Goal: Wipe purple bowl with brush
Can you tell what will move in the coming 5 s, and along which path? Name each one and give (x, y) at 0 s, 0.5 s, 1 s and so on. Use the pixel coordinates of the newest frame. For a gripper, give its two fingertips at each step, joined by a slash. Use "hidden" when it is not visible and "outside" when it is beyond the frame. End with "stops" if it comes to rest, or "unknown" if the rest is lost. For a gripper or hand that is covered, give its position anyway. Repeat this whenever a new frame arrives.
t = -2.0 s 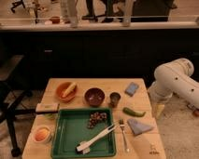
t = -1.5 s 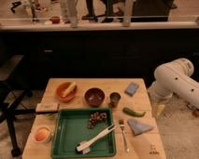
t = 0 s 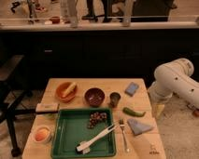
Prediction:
robot's right gripper: (154, 115)/(148, 92) (154, 115)/(148, 92) (149, 116)/(144, 93) (134, 124)/(129, 100) (124, 129)/(119, 106) (120, 131)/(116, 108) (114, 136)/(112, 112) (105, 139)/(101, 115) (104, 140)/(99, 115) (105, 142)/(103, 118) (103, 143)/(101, 120)

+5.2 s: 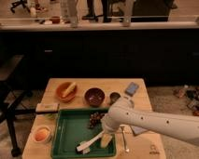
white dish brush: (95, 139) (95, 139) (95, 136) (96, 131) (99, 123) (99, 108) (99, 105) (99, 103) (99, 97) (100, 93) (101, 92)
robot's right gripper: (102, 144)/(100, 121) (101, 143)/(100, 126) (101, 136)/(100, 132) (102, 131)/(102, 130) (106, 123)/(106, 121) (107, 106)/(107, 105) (107, 105)/(107, 103) (107, 103)/(107, 102) (106, 94)/(106, 92) (107, 89)/(107, 88) (109, 88)/(109, 87)

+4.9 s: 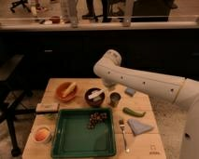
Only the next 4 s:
white dish brush: (101, 92) (101, 93) (100, 94) (100, 94) (101, 92) (97, 91) (100, 95) (105, 92) (99, 90)
robot's right gripper: (109, 88)/(109, 87) (110, 89)/(110, 88) (107, 90)/(107, 89) (107, 91)/(106, 90) (109, 87)/(109, 87) (103, 87)/(102, 86) (107, 92)/(107, 91) (114, 87)/(113, 86) (107, 86)/(107, 85)

